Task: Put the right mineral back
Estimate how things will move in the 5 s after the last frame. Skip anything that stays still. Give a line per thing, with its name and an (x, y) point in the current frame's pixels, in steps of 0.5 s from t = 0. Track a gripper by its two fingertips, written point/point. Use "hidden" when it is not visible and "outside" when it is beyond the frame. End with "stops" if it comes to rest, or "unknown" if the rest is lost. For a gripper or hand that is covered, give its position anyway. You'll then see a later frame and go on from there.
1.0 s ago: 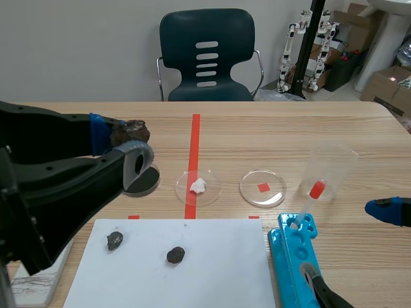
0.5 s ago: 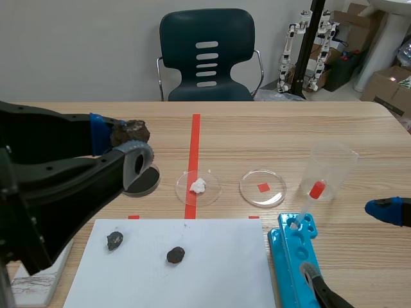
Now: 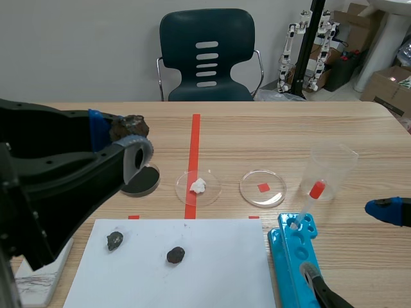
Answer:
dark brown rough mineral: (129, 130) (131, 164) (185, 190) (230, 205) (236, 216) (240, 225) (243, 234) stops
robot's left gripper: (118, 126)/(127, 135) (109, 158)/(116, 164) (187, 187)/(192, 193) (228, 206)/(232, 212) (235, 212)/(239, 217) (240, 224)/(244, 229) (231, 214)/(251, 237) (207, 194)/(233, 221) (137, 158)/(161, 181) (117, 166)/(141, 190) (118, 166)/(142, 190)

